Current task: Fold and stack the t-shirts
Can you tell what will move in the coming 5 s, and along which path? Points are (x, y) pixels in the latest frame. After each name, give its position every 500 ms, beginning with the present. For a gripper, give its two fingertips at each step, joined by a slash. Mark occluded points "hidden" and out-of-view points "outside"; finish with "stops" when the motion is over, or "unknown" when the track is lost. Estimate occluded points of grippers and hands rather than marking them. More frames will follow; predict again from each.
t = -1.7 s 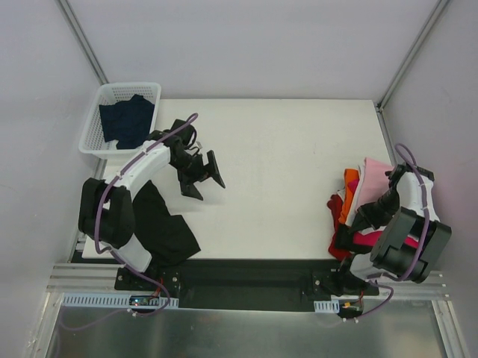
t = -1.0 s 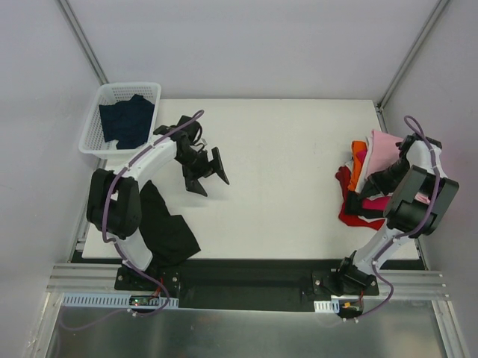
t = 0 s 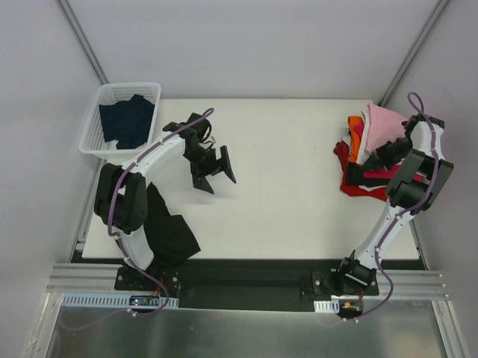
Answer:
black t-shirt with white lettering: (155, 227) (155, 227) (155, 227) (155, 227) (155, 227) (155, 227) (155, 227) (155, 227) (155, 227) (185, 210) (226, 185)
robot's left gripper: (215, 192)/(236, 181) (219, 191)/(240, 181) (214, 182)/(235, 169) (182, 208)/(203, 191) (173, 208)/(196, 191) (171, 200)/(192, 183) (154, 225)/(174, 204) (149, 240)/(169, 218) (150, 246)/(171, 224) (152, 239)/(173, 218) (166, 216)/(184, 196)
robot's right gripper: (360, 170)/(360, 171) (353, 159)/(361, 174) (328, 180)/(338, 194) (296, 213)/(319, 224) (254, 199)/(278, 201) (246, 194)/(267, 193) (238, 207)/(258, 203) (212, 214)/(231, 211) (172, 231)/(189, 229) (205, 225)/(205, 225) (239, 168)/(239, 168)

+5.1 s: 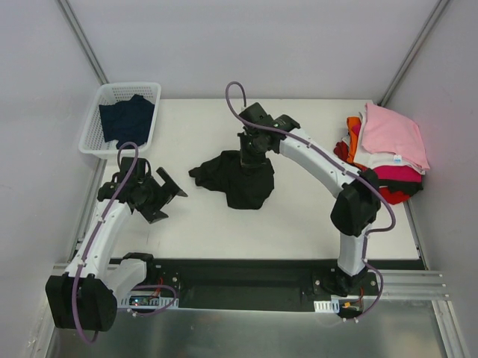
black t-shirt with white lettering: (238, 178) (257, 178) (276, 179) (295, 179) (301, 195) (284, 198) stops
robot's left gripper: (167, 214)/(185, 194) (168, 212)/(186, 192) (169, 210)/(187, 192) (171, 211)/(190, 193) (173, 210)/(192, 193) (178, 217)/(196, 200) (209, 190)/(229, 178) (228, 205)/(250, 196) (238, 193)/(260, 181) (239, 201)/(258, 187) (254, 190)/(261, 185)
robot's right gripper: (242, 168)/(242, 168) (275, 140)/(276, 140) (274, 155)/(274, 155) (320, 151)/(320, 151) (271, 169)/(271, 169) (239, 191)/(253, 189) (253, 174)/(271, 173) (278, 197)/(296, 198) (275, 202)/(292, 203) (276, 202)/(292, 203) (281, 204)/(298, 205)

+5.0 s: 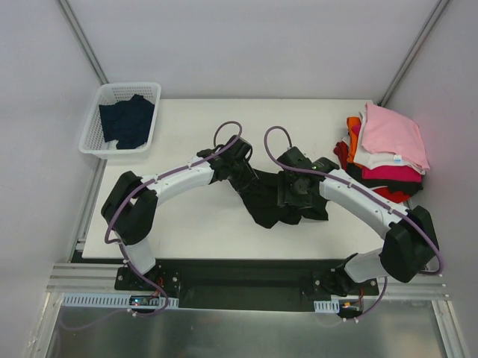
black t-shirt with white lettering: (284, 198) (284, 198) (284, 198) (284, 198) (284, 198) (284, 198) (284, 198) (284, 198) (284, 198) (283, 197) (272, 188)
robot's left gripper: (254, 190)/(261, 185) (253, 190)/(263, 183) (263, 191)/(263, 191) (266, 183)/(266, 182) (258, 189)/(270, 181) (263, 191)/(274, 183) (253, 198)/(264, 191) (253, 203)/(263, 197) (256, 198)/(266, 192) (257, 193)/(258, 192) (249, 166)/(250, 166)
robot's right gripper: (282, 205)/(298, 206) (280, 207)/(296, 208) (280, 207)/(296, 208) (281, 207)/(297, 207) (280, 206)/(296, 206) (282, 206)/(298, 206) (282, 207)/(297, 207) (286, 207)/(301, 207) (290, 209)/(306, 208) stops

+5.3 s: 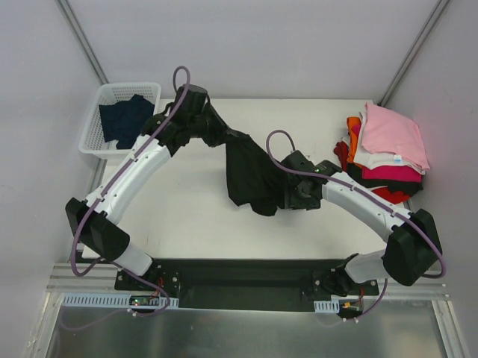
black t-shirt with white lettering: (259, 177) (210, 158) (214, 147) (209, 159) (208, 178) (210, 179) (210, 179) (218, 180) (247, 187) (279, 202) (285, 210)
robot's left gripper: (237, 135)/(237, 134) (212, 115)/(213, 115) (217, 98)/(217, 98) (212, 108)/(213, 108) (208, 125)/(209, 125) (212, 127)/(213, 127) (212, 129)/(213, 128) (206, 137)/(206, 137) (200, 133)/(202, 133) (185, 141)/(186, 141) (203, 183)/(223, 177)
robot's right gripper: (291, 208)/(306, 208) (281, 208)/(297, 208) (247, 193)/(260, 194) (240, 190)/(253, 193) (246, 171)/(258, 178) (230, 171)/(239, 181) (229, 181)/(229, 181) (249, 168)/(249, 168) (299, 136)/(299, 136) (326, 143)/(326, 143) (318, 158)/(318, 158)

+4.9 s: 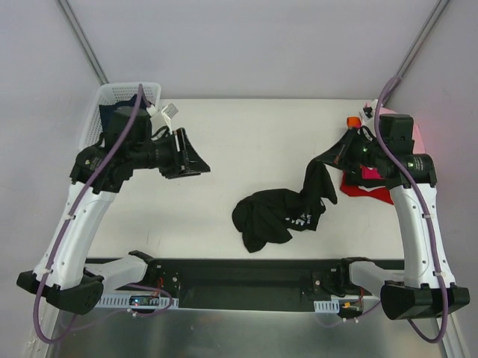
black t-shirt with white lettering: (285, 210) (283, 210) (282, 210) (282, 210) (281, 210) (278, 207) (251, 198) (248, 192) (246, 194) stops
robot's left gripper: (201, 170)/(210, 167) (225, 213)/(246, 211) (234, 233)/(257, 234) (253, 228)/(275, 229) (246, 233)/(259, 234) (252, 224)/(253, 224) (199, 167)/(201, 166) (185, 134)/(188, 133) (195, 170)/(217, 164) (191, 198)/(210, 192) (201, 191)/(220, 185)
robot's right gripper: (319, 158)/(319, 158) (314, 162)/(314, 162) (310, 167)/(310, 167) (309, 168)/(309, 168) (308, 167)/(308, 167) (303, 169)/(303, 169) (296, 165)/(296, 165) (301, 131)/(301, 131) (285, 138)/(288, 140) (283, 154)/(290, 159) (285, 197)/(293, 201)

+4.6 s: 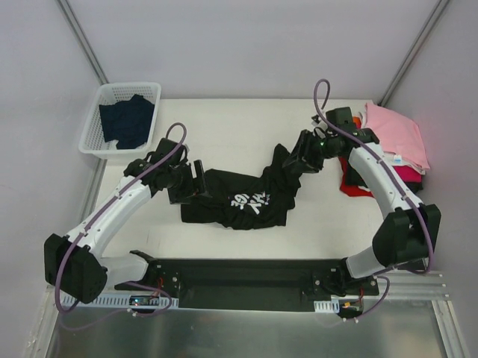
black t-shirt with white lettering: (245, 195) (245, 195) (245, 195) (245, 195) (245, 195) (245, 195) (245, 195) (245, 194) (242, 189) (239, 177) (235, 176)
robot's left gripper: (192, 200)/(211, 194) (205, 186)/(223, 181) (210, 191)/(227, 186) (208, 212)/(225, 206) (214, 205)/(231, 199) (217, 200)/(234, 194) (225, 203)/(226, 202) (227, 179)/(228, 179) (224, 136)/(225, 135) (194, 114)/(196, 113) (168, 127)/(181, 117)
robot's right gripper: (283, 166)/(291, 171) (287, 197)/(295, 201) (289, 192)/(296, 196) (288, 192)/(295, 195) (288, 192)/(295, 196) (289, 193)/(295, 197) (289, 194)/(295, 197) (290, 195)/(296, 198) (290, 193)/(296, 196) (288, 190)/(294, 193) (282, 187)/(289, 191)

